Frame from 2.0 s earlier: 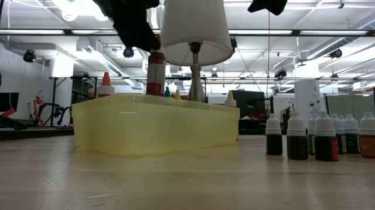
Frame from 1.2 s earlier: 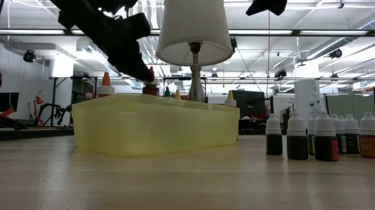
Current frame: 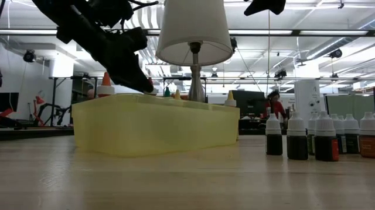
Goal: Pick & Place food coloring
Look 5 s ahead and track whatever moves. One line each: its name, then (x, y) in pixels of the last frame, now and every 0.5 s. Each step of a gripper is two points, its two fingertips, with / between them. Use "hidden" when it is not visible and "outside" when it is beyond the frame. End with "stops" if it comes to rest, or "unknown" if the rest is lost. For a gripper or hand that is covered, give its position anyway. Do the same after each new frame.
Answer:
robot's left gripper: (151, 86)/(152, 84) (158, 94)/(158, 92) (158, 95)/(159, 94) (153, 95)/(153, 93) (153, 95)/(153, 94) (155, 91)/(155, 89) (161, 66)/(162, 63) (169, 28)/(169, 19) (164, 27)/(164, 16) (164, 27)/(164, 16) (154, 42)/(155, 35)
robot's right gripper: (243, 2)/(244, 14) (243, 2)/(244, 14) (243, 2)/(244, 14) (243, 2)/(244, 14) (243, 1)/(244, 14) (243, 1)/(244, 14) (243, 1)/(244, 14) outside/(247, 13) (271, 20)/(268, 35) (273, 23)/(271, 40) (262, 47)/(260, 56)

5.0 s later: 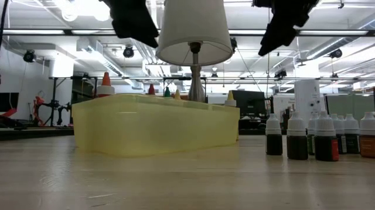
robot's left gripper: (154, 42)/(155, 35) (140, 34)/(143, 28) (137, 32)/(141, 26) (137, 36)/(141, 30) stops
robot's right gripper: (262, 47)/(260, 56) (263, 84)/(262, 89) (264, 110)/(264, 112) (262, 113)/(262, 115) (265, 116)/(263, 117) (255, 123)/(254, 123) (237, 131)/(236, 130) (229, 131)/(229, 131) (225, 127)/(226, 127) stops

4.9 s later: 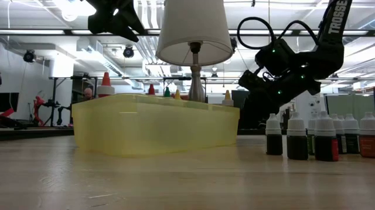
yellow food coloring bottle: (228, 116) (227, 103) (226, 76) (221, 43) (216, 19) (208, 27) (186, 43) (176, 33) (176, 31) stops
robot's left gripper: (136, 36)/(141, 31) (137, 35)/(142, 29) (140, 25)/(145, 19) (143, 11)/(147, 4) outside outside outside outside (160, 8)/outside (164, 8)/outside (167, 23)/(170, 10)
robot's right gripper: (226, 128)/(226, 128) (224, 118)/(225, 119) (225, 81)/(225, 83) (218, 50)/(218, 53) (212, 25)/(211, 30) (203, 34)/(204, 39) (184, 50)/(185, 55) (174, 39)/(175, 43) stops

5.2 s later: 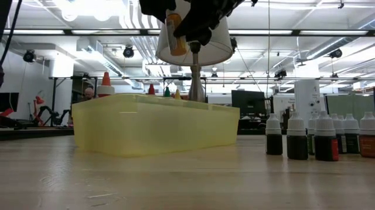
yellow food coloring bottle: (175, 29) (175, 29) (176, 31) (176, 29) (176, 29) (175, 29) (175, 30) (175, 30) (170, 31) (163, 33) (158, 36)
robot's left gripper: (167, 25)/(170, 13) (168, 25)/(171, 14) (170, 27)/(171, 20) (170, 23)/(171, 16) (171, 23)/(171, 16) (172, 23)/(174, 13) (170, 23)/(171, 15) (170, 22)/(171, 18) (167, 23)/(168, 18) (161, 26)/(161, 22) (157, 29)/(156, 25)
robot's right gripper: (174, 36)/(174, 41) (175, 36)/(174, 41) (175, 38)/(175, 42) (175, 36)/(174, 41) (175, 36)/(175, 41) (174, 37)/(174, 42) (174, 37)/(174, 42) (174, 37)/(174, 42) (174, 35)/(174, 42) (194, 32)/(192, 43) (221, 12)/(217, 22)

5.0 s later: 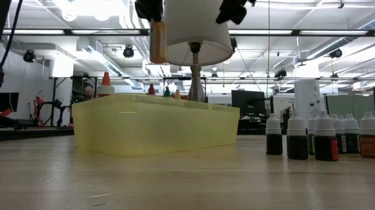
yellow food coloring bottle: (158, 36) (150, 35) (138, 49) (131, 70) (133, 89) (132, 106) (133, 111) (133, 113) stops
robot's left gripper: (157, 29)/(156, 25) (151, 28)/(149, 24) (141, 37)/(138, 32) (137, 60)/(133, 57) (141, 73)/(138, 71) (135, 90)/(133, 89) (135, 97)/(133, 96) (138, 97)/(136, 95) (138, 97)/(135, 95) (137, 85)/(134, 82) (144, 55)/(142, 48)
robot's right gripper: (221, 12)/(217, 22) (233, 1)/(233, 1) (233, 5)/(233, 5) (232, 5)/(232, 5) (232, 4)/(232, 4) (231, 6)/(231, 6) (230, 5)/(230, 5) (228, 4)/(228, 4) (228, 4)/(228, 4) (228, 4)/(228, 4) (232, 4)/(232, 4)

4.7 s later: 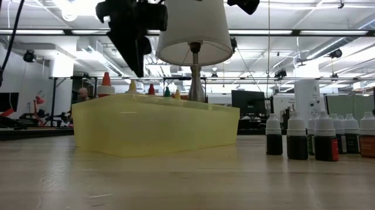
robot's left gripper: (140, 74)/(137, 70) (146, 43)/(144, 35) (153, 13)/(150, 3) (159, 6)/outside (166, 10)/(164, 0) (168, 9)/outside (153, 15)/(152, 6) (139, 14)/(139, 5) stops
robot's right gripper: (228, 4)/(228, 4) (242, 1)/(242, 1) outside outside (367, 37)/(362, 41) (364, 68)/(347, 76) (361, 80)/(340, 88) (348, 103)/(325, 108) (352, 125)/(329, 126) (353, 131)/(331, 132) (346, 131)/(335, 131)

